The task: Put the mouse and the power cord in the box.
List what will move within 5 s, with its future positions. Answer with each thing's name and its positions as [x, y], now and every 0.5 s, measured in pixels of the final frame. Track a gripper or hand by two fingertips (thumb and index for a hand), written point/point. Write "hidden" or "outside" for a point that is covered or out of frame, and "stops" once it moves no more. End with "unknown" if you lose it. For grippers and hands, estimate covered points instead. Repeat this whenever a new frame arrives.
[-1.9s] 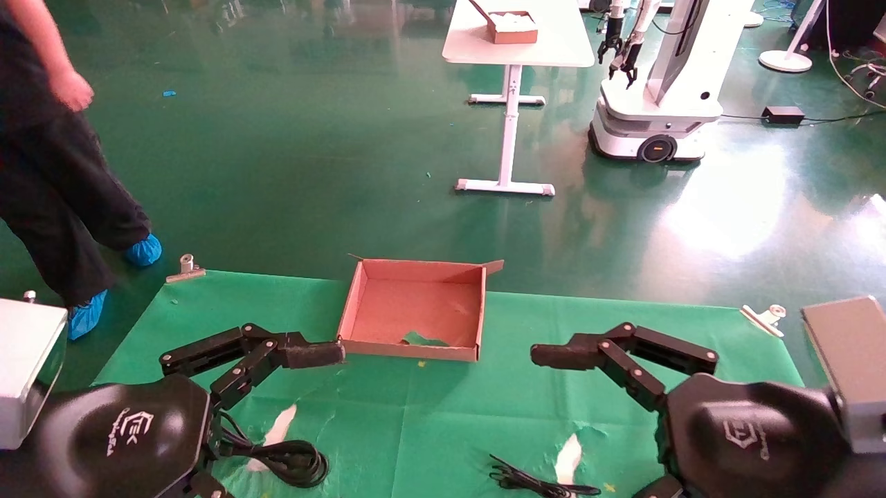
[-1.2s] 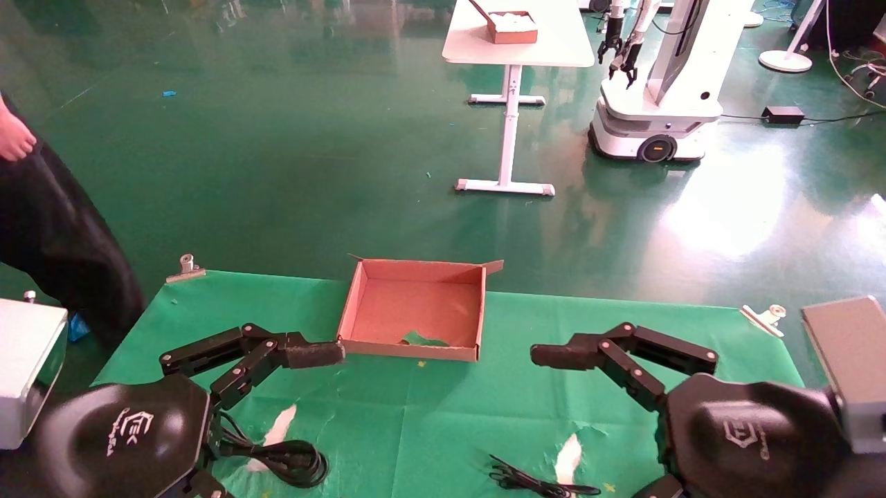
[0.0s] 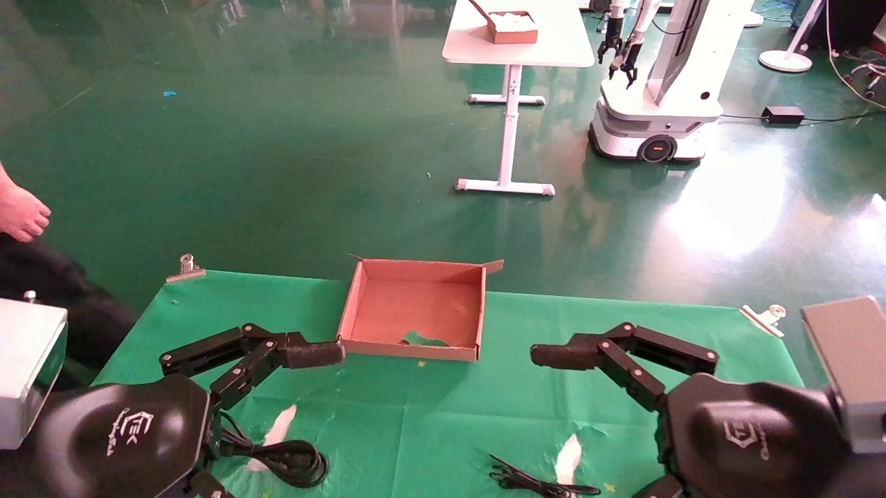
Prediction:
human hand: [48, 212]/[47, 224] outside outside outside outside outside [15, 152]/[33, 166] outside outside outside outside
robot's left gripper: [334, 495]/[332, 372] [334, 495]/[332, 372] [334, 495]/[332, 372] [334, 497]/[333, 377] outside/[297, 439] outside/[248, 460] outside/[224, 481] outside/[200, 459] [222, 485]/[231, 423] [245, 483]/[256, 425] [241, 481]/[251, 424]
robot's right gripper: [540, 476]/[548, 357] [540, 476]/[548, 357] [540, 476]/[547, 357] [541, 477]/[548, 358] outside/[543, 403] outside/[536, 420] outside/[546, 427] outside/[557, 450] outside/[575, 465] outside/[585, 473] outside/[567, 466]

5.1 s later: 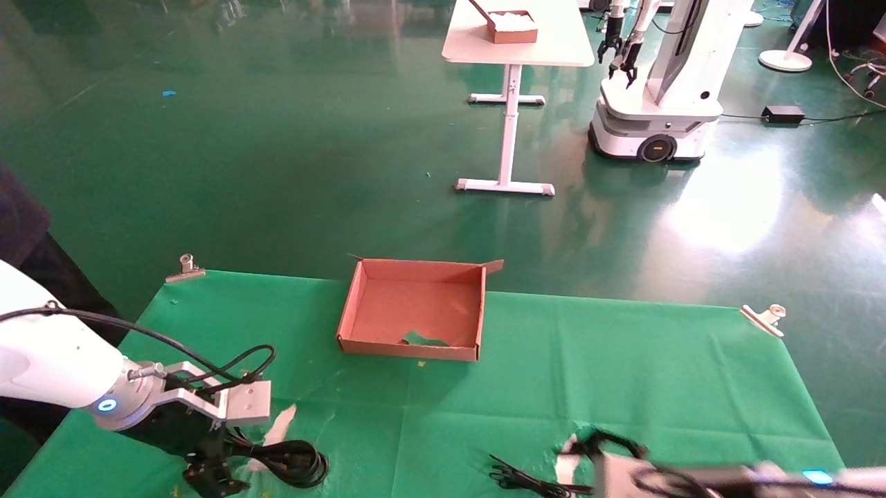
black coiled power cord: [260, 452] [260, 452] [260, 452] [260, 452] [261, 452] [265, 450] [278, 414] [323, 337] [396, 268] [407, 263] [419, 313]
black wired mouse: [670, 494] [670, 494] [670, 494] [670, 494] [670, 494] [670, 494] [667, 485] [649, 451] [616, 398] [617, 403] [587, 354]
robot's left gripper: [244, 481]/[253, 424] [249, 481]/[258, 425] [249, 481]/[258, 425] [250, 480]/[259, 427] [254, 473]/[260, 435] [258, 462]/[260, 447] [265, 437]/[266, 429] [344, 321]/[345, 314] [383, 280]/[384, 273] [391, 269]/[392, 261] [360, 247]/[360, 229]
robot's right gripper: outside/[559, 457] outside/[522, 436] [522, 482]/[525, 423] [525, 479]/[528, 423] [523, 472]/[525, 431] [521, 460]/[522, 442] [522, 437]/[522, 432] [535, 328]/[536, 324] [567, 278]/[569, 274] [568, 276]/[570, 273] [541, 239]/[542, 235]

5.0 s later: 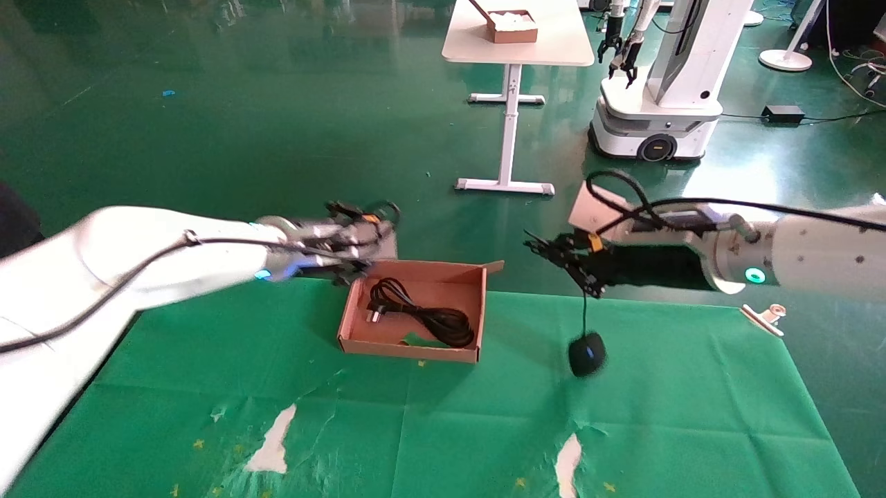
black wired mouse: [587, 354] [530, 347] [472, 340] [428, 334] stops
robot's left gripper: [360, 247]/[360, 229] [236, 245]/[232, 207] [215, 263]/[210, 213] [214, 264]/[209, 213] [214, 264]/[209, 213] [215, 264]/[210, 213] [215, 264]/[210, 213] [269, 291]/[259, 242] [339, 321]/[321, 272] [368, 340]/[346, 285] [358, 404]/[343, 320]
robot's right gripper: [541, 239]/[542, 235] [420, 188]/[422, 184] [337, 224]/[338, 220] [384, 242]/[385, 239] [400, 240]/[401, 234] [397, 252]/[403, 231] [409, 307]/[427, 268] [422, 349]/[450, 299] [453, 377]/[480, 314] [515, 442]/[530, 342] [540, 476]/[547, 357]

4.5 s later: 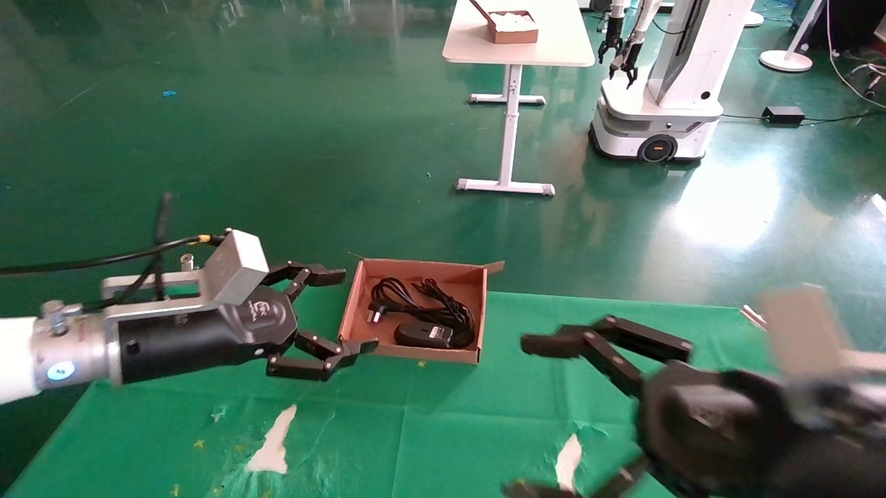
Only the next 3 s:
robot's left gripper: [368, 340]/[346, 285] [358, 404]/[343, 320] outside/[330, 385] outside/[332, 377] [333, 496]/[332, 372] stops
robot's right gripper: [515, 442]/[530, 342] [540, 476]/[547, 357] stops

